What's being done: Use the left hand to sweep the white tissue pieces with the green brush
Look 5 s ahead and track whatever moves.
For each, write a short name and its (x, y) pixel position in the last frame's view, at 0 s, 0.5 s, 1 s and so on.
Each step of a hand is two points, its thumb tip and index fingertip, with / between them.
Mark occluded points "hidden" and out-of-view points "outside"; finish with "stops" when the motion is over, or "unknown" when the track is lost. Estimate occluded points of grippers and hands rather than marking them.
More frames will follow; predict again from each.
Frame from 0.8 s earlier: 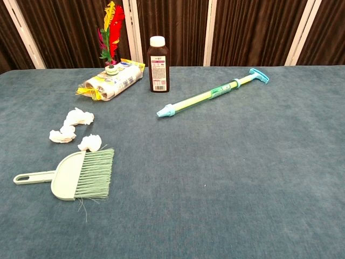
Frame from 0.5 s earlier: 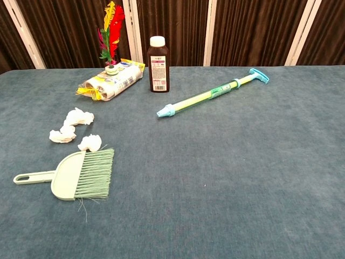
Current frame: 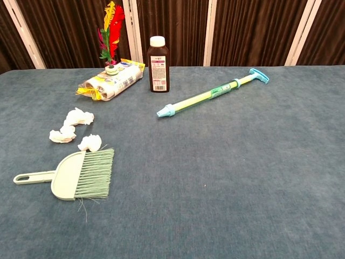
green hand brush: (74, 176) (74, 176) (74, 176) (73, 176) (78, 163) (98, 133) (93, 120) (53, 94) (42, 92) (58, 129) (1, 103)
large crumpled white tissue: (79, 118) (79, 118) (79, 118) (79, 118) (79, 118) (79, 118) hidden hidden (56, 110) (54, 110) (46, 112)
medium crumpled white tissue: (63, 135) (63, 135) (63, 135) (63, 135) (63, 135) (63, 135) (63, 135) (49, 133) (35, 131) (34, 131) hidden
small crumpled white tissue: (91, 143) (91, 143) (91, 143) (91, 143) (91, 144) (105, 138) hidden hidden (64, 129) hidden (2, 125)
left robot hand: outside outside (33, 180)/(41, 166) (39, 182)/(45, 170) (44, 161)/(50, 150) (65, 120)/(72, 111) (63, 107)/(69, 100) outside outside (26, 117)/(33, 109) outside

